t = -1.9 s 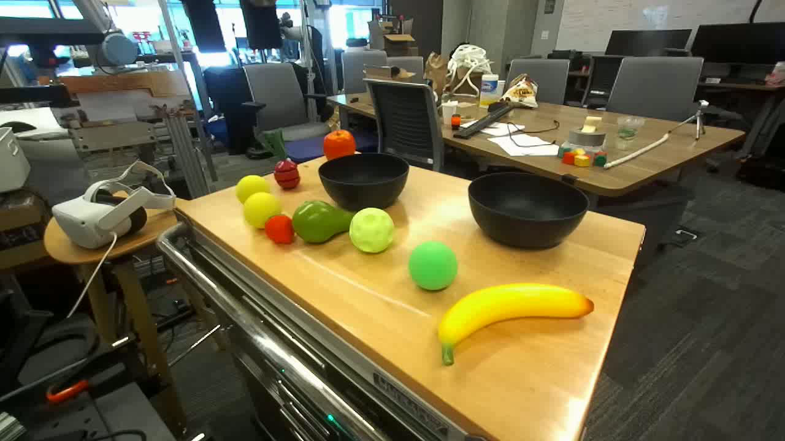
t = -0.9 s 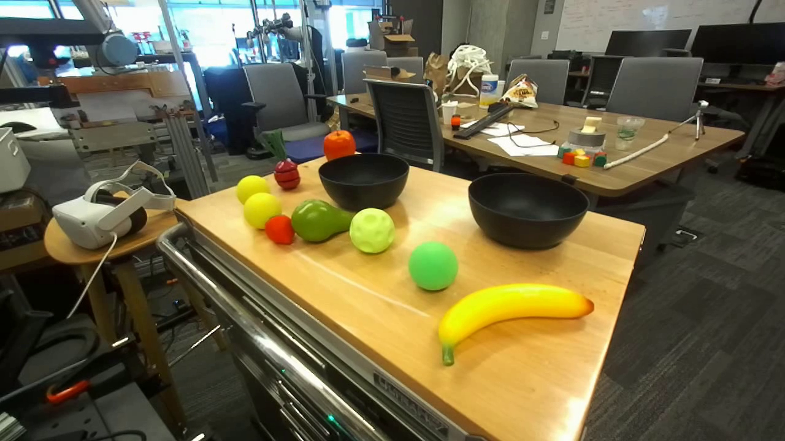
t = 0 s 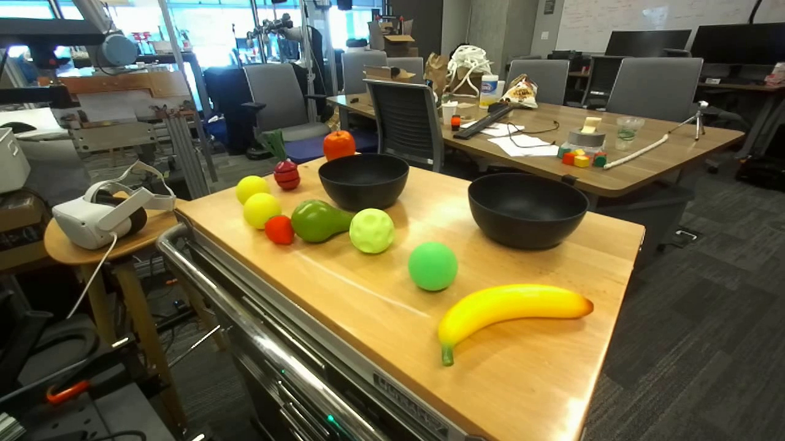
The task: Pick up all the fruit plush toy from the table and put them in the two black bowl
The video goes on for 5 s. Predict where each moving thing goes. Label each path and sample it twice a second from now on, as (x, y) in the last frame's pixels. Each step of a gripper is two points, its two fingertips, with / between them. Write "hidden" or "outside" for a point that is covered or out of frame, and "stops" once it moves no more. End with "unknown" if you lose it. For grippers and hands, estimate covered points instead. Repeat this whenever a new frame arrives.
dark green avocado: (321, 222) (321, 222) (321, 222) (321, 222) (321, 222) (321, 222) (321, 211) (321, 138) (344, 94) (351, 144) (357, 181)
gripper: (346, 13)/(286, 7) (373, 110)/(336, 94) (363, 135)/(330, 119) (319, 179)/(300, 159) (329, 210)/(311, 188) (334, 241)/(317, 215) (330, 238)/(318, 216) (332, 137)/(308, 134) (373, 106)/(343, 105) (383, 169)/(354, 161) (379, 134)/(339, 129)

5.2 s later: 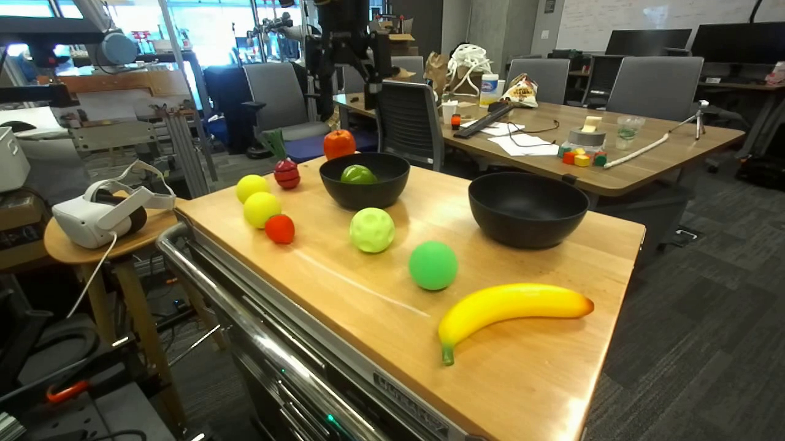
yellow round fruit: (263, 211) (263, 211) (263, 211) (263, 211) (263, 211) (272, 200) (313, 140) (354, 134) (370, 173) (375, 183) (378, 185)
gripper: (370, 111)/(330, 108) (326, 130)/(291, 116) (303, 144)/(270, 128) (277, 179)/(243, 167) (286, 207)/(251, 196) (283, 211)/(263, 205) (326, 123)/(305, 128) (378, 131)/(357, 133) (378, 154)/(350, 153) (323, 102)/(280, 102) (243, 149)/(201, 136)

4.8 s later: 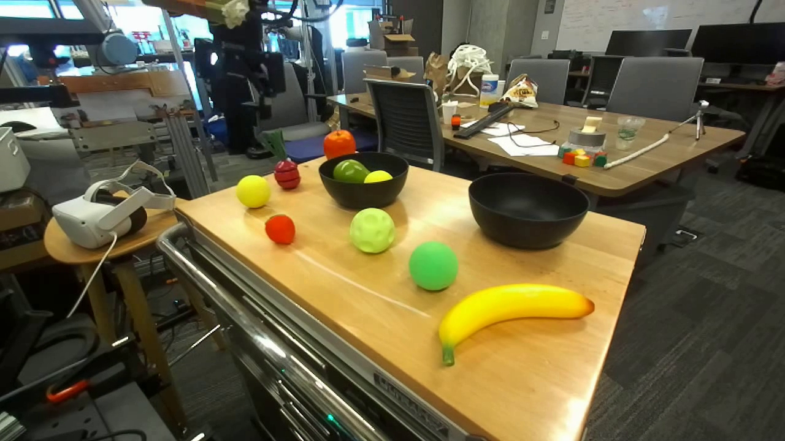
yellow round fruit: (253, 191) (253, 191) (253, 191) (253, 191) (274, 175) (362, 95) (525, 62) (526, 125) (516, 185) (510, 203) (505, 202)
gripper: (266, 120)/(223, 111) (240, 159)/(198, 145) (264, 181)/(225, 167) (268, 199)/(236, 187) (278, 187)/(258, 180) (370, 89)/(343, 95) (542, 57)/(502, 73) (543, 157)/(511, 160) (536, 145)/(487, 147) (462, 37)/(412, 49) (420, 27)/(377, 41)

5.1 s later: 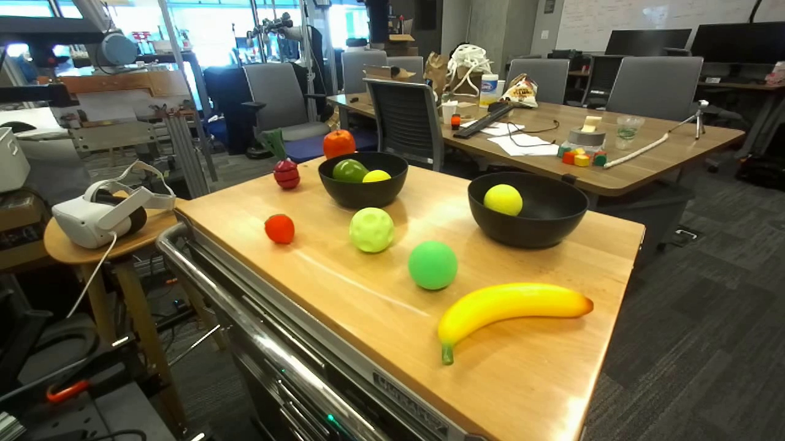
yellow banana: (509, 310) (509, 310) (509, 310) (509, 310) (509, 310) (514, 305) (529, 220) (550, 130) (558, 154) (556, 191) (553, 196)
gripper: (427, 31)/(384, 44) (485, 103)/(445, 91) (488, 213)/(462, 171) (482, 244)/(459, 198) (494, 318)/(475, 264) (520, 324)/(510, 297) (553, 254)/(537, 234) (565, 120)/(548, 109) (570, 168)/(554, 156) (569, 189)/(546, 171) (508, 186)/(486, 151)

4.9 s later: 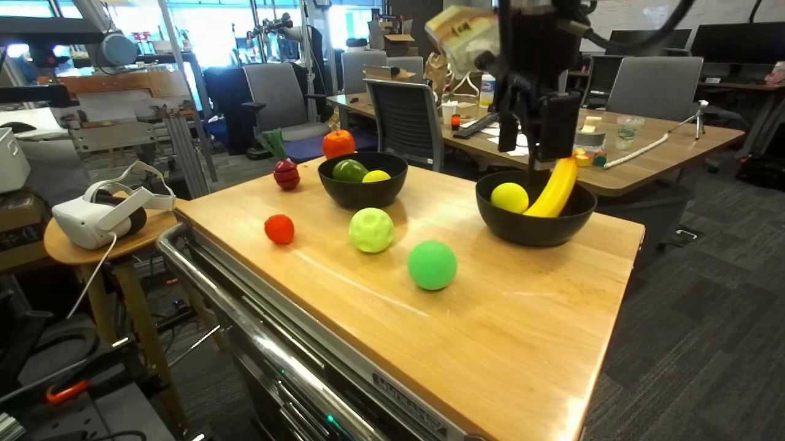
green ball: (433, 266) (433, 266) (433, 266) (436, 264) (442, 259) (446, 254) (451, 246) (470, 188) (492, 142) (510, 189) (499, 201)
gripper: (537, 188)/(509, 156) (411, 223)/(422, 169) (375, 275)/(393, 215) (415, 305)/(418, 248) (443, 290)/(440, 238) (449, 285)/(446, 238) (451, 271)/(450, 244) (477, 180)/(469, 160) (502, 153)/(489, 136) (529, 193)/(512, 170) (528, 148)/(499, 120)

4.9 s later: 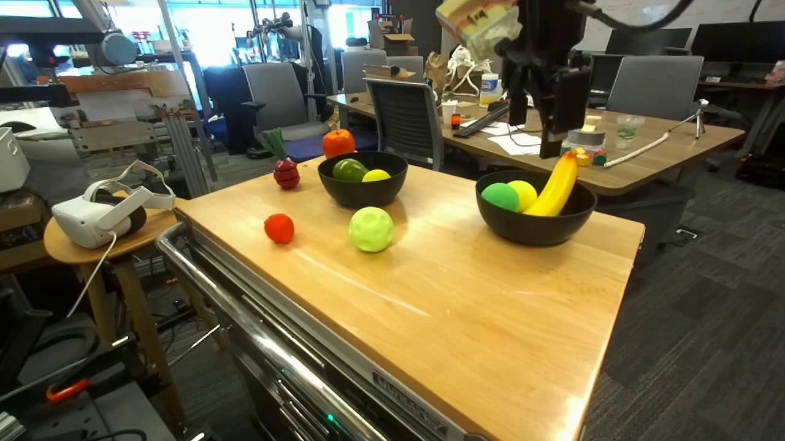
pale green bumpy fruit: (372, 230) (372, 230) (372, 230) (372, 230) (372, 230) (417, 182) (471, 143) (533, 149) (544, 204) (561, 210) (560, 209)
gripper: (549, 159)/(518, 130) (422, 155)/(411, 120) (390, 177)/(384, 137) (383, 217)/(373, 181) (377, 250)/(368, 219) (384, 228)/(380, 213) (486, 115)/(478, 108) (533, 156)/(529, 153) (533, 183)/(515, 171) (461, 89)/(423, 84) (421, 80)/(381, 71)

